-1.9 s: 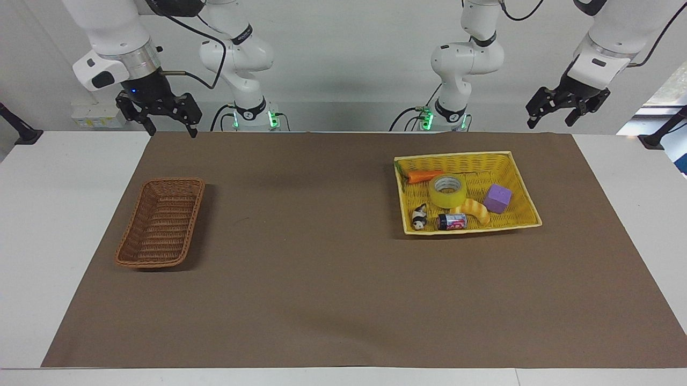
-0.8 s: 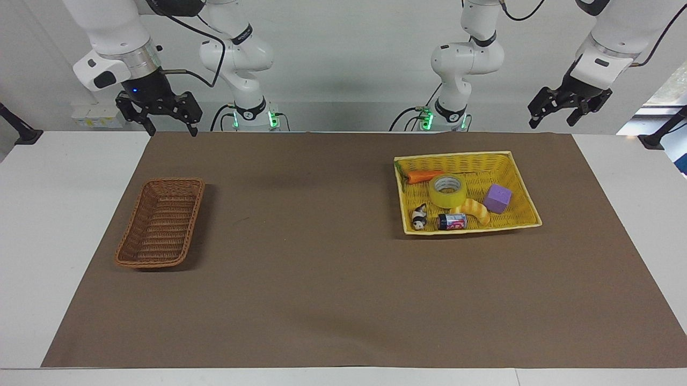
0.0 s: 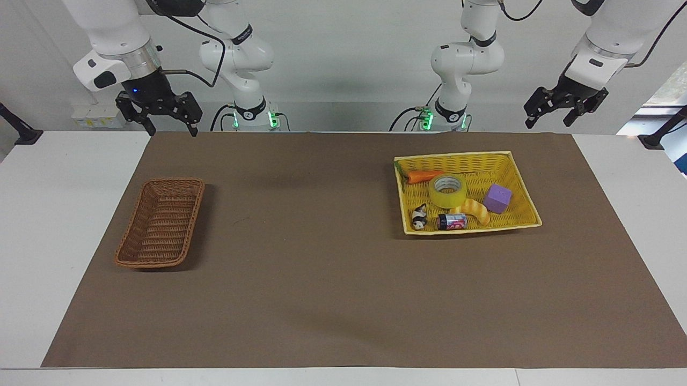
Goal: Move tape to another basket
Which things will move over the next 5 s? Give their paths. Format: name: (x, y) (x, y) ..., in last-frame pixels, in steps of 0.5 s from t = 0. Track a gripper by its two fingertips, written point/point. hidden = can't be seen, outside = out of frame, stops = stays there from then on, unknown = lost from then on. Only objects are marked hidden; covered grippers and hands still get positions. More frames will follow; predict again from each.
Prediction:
yellow tape roll: (448, 191) (448, 191) (448, 191) (448, 191) (448, 191) (448, 191) (447, 190) (446, 184) (446, 178) (438, 170) (399, 159)
robot's left gripper: (530, 126)/(565, 123) (526, 126)/(562, 124) (523, 126)/(560, 127) (506, 147)/(541, 152) (474, 171)/(506, 178) (457, 177)/(485, 183) (449, 180)/(474, 185) (455, 184)/(462, 185) (459, 178)/(465, 178) (450, 172)/(455, 173) (411, 163)/(417, 166)
robot's right gripper: (154, 133)/(194, 134) (154, 133)/(194, 134) (154, 133)/(194, 134) (154, 133)/(194, 134) (155, 133)/(194, 134) (155, 133)/(194, 134) (155, 133)/(194, 134) (155, 133)/(194, 134) (155, 133)/(194, 134) (169, 134)/(207, 132) (216, 131)/(252, 121)

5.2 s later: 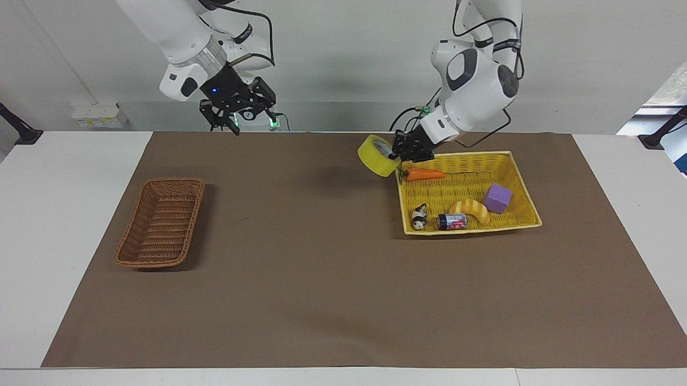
yellow tape roll: (379, 155) (325, 138) (311, 135) (307, 136) (304, 137) (306, 135) (309, 128) (312, 127) (312, 126) (305, 126) (249, 137)
robot's left gripper: (390, 160)/(396, 163) (333, 139)/(339, 141) (320, 135)/(326, 137) (316, 135)/(322, 137) (312, 135)/(318, 136) (308, 135)/(321, 136) (309, 132)/(325, 126) (316, 130)/(327, 117) (318, 127)/(324, 109) (361, 132)/(362, 113) (421, 155)/(419, 134)
robot's right gripper: (239, 132)/(273, 119) (278, 140)/(307, 125) (281, 137)/(309, 121) (284, 137)/(308, 123) (288, 139)/(302, 131) (290, 138)/(302, 131) (297, 135)/(300, 133) (300, 135)/(303, 133) (300, 135)/(303, 133) (294, 135)/(297, 133) (239, 143)/(242, 141)

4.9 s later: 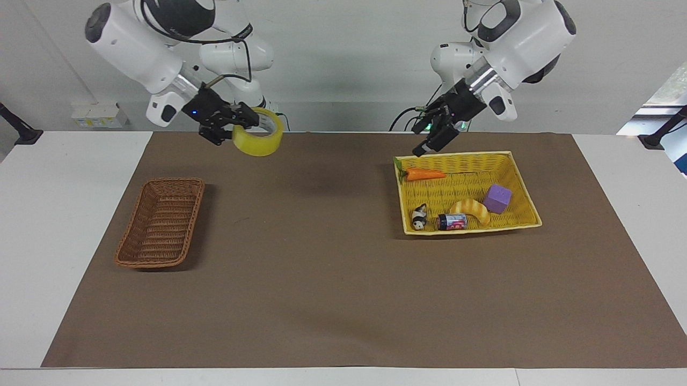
yellow tape roll: (258, 132) (187, 176) (161, 212) (160, 216) (166, 221) (165, 226) stops
robot's left gripper: (414, 153)/(412, 132) (462, 163)/(467, 147) (478, 163)/(501, 157) (502, 161)/(536, 160) (520, 156)/(553, 155) (521, 156)/(555, 155) (520, 150)/(554, 149) (527, 134)/(562, 132) (530, 127)/(564, 124) stops
robot's right gripper: (249, 141)/(252, 139) (178, 185)/(180, 184) (154, 217)/(156, 217) (154, 221)/(156, 221) (158, 224)/(164, 223) (128, 229)/(154, 225) (135, 230)/(169, 227) (180, 207)/(214, 208) (205, 166)/(240, 169) (159, 124)/(198, 128) (161, 124)/(200, 127)

